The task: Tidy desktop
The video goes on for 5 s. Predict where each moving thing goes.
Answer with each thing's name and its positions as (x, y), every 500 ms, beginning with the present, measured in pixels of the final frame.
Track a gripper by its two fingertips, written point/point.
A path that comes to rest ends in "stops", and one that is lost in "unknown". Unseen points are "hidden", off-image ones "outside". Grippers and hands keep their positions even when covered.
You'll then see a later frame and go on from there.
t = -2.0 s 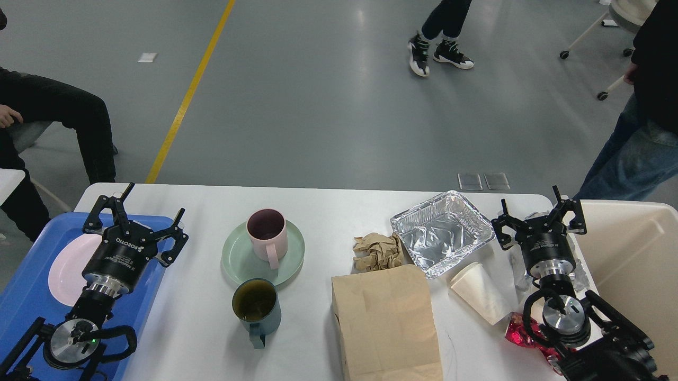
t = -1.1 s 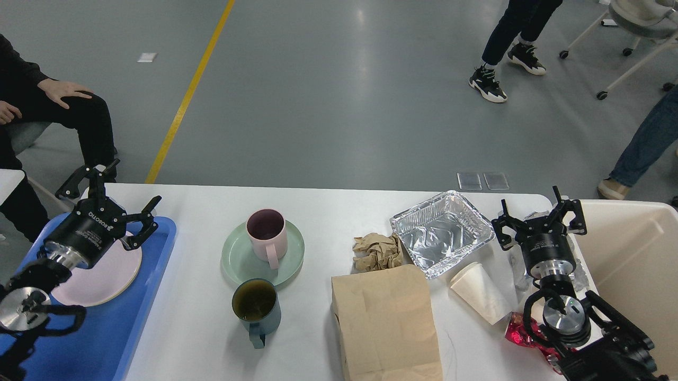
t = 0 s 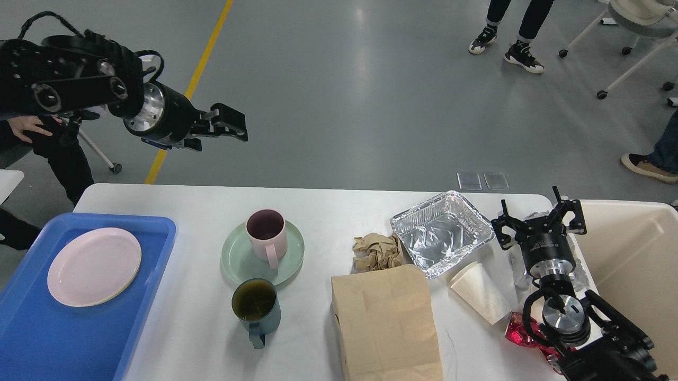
dark teal mug: (256, 310) (256, 310) (256, 310) (256, 310) (256, 310) (256, 310) (256, 311) (251, 308) (235, 286) (204, 274) (120, 278)
robot's left gripper: (244, 134)/(202, 142) (247, 195)/(190, 194) (228, 216)/(162, 223) (240, 277)/(186, 284) (252, 303)/(207, 311) (252, 303)/(212, 311) (236, 312)/(236, 312) (234, 314)/(234, 314) (213, 286)/(213, 286) (185, 269)/(185, 269) (103, 277)/(103, 277)

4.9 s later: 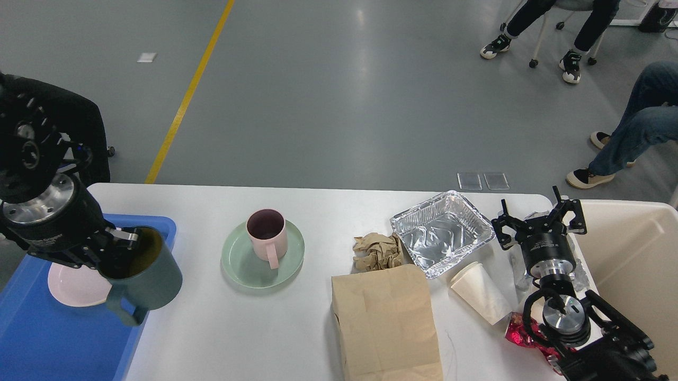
dark teal mug: (142, 273) (3, 305) (0, 332) (3, 326) (11, 327) (8, 339) stops
robot's left gripper: (122, 269)/(122, 269) outside outside outside outside outside outside outside (135, 190)/(74, 197) (222, 200)/(160, 209) (226, 202)/(173, 213)

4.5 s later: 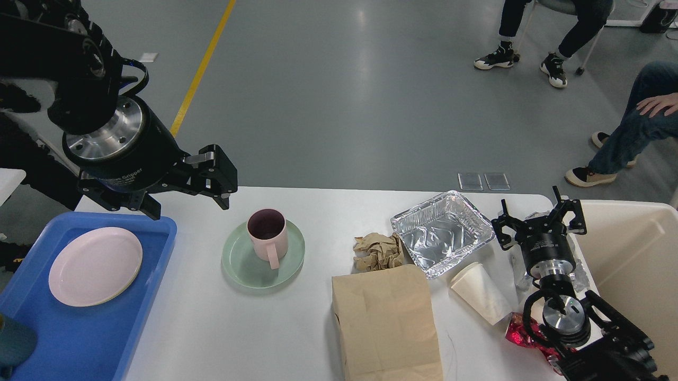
pink mug: (268, 236) (268, 236) (268, 236) (268, 236) (268, 236) (268, 236) (267, 239) (264, 244) (251, 234) (233, 217) (197, 214)
robot's left gripper: (224, 201)/(161, 209) (226, 202)/(173, 213) (233, 205)/(201, 233) (261, 211)/(235, 239) (267, 221)/(241, 250) (262, 232)/(238, 257) (257, 246)/(247, 257) (251, 256)/(251, 256) (233, 253)/(233, 253) (202, 221)/(202, 221) (181, 218)/(181, 218)

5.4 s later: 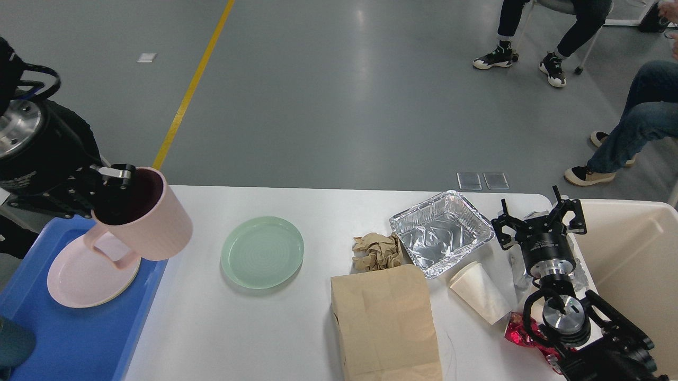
pink mug: (141, 216) (89, 288) (60, 328) (73, 337) stops
robot's left gripper: (109, 219)/(109, 219) (54, 297)/(54, 297) (35, 332)/(35, 332) (63, 327)/(17, 342) (56, 327)/outside (47, 260)/outside (161, 197)/(88, 197) (211, 195)/(145, 208) (229, 217)/(185, 241) (246, 254)/(214, 283) (232, 256)/(211, 281)

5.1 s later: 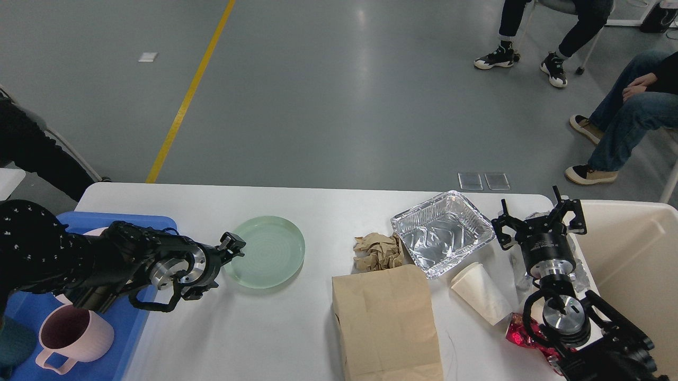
light green plate: (263, 253) (263, 253) (263, 253) (267, 256) (264, 245) (236, 196) (190, 190) (56, 203) (60, 228) (75, 247) (90, 266)
robot's left gripper: (237, 258)/(220, 278) (236, 268)/(224, 282) (235, 277)/(232, 280) (233, 282)/(233, 282) (225, 271)/(225, 271) (183, 212)/(183, 212) (127, 212)/(127, 212) (4, 235)/(4, 235) (11, 290)/(11, 290) (37, 287)/(33, 291) (48, 272)/(13, 310)

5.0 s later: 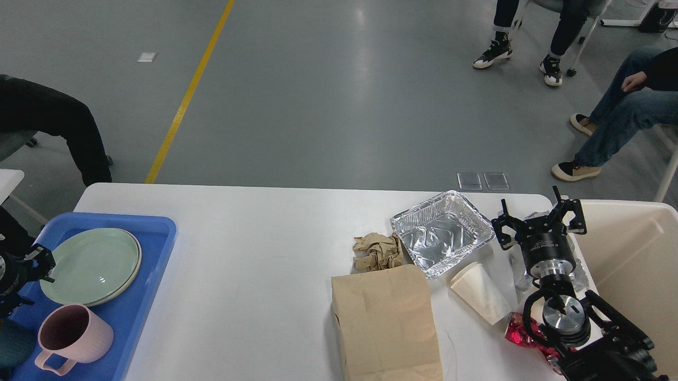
robot's left gripper: (48, 272)/(13, 310) (67, 218)/(52, 261) (77, 158)/(115, 188) (107, 185)/(151, 209) (122, 187)/(167, 208) (126, 185)/(171, 204) (129, 192)/(172, 210) (124, 185)/(170, 200) stops

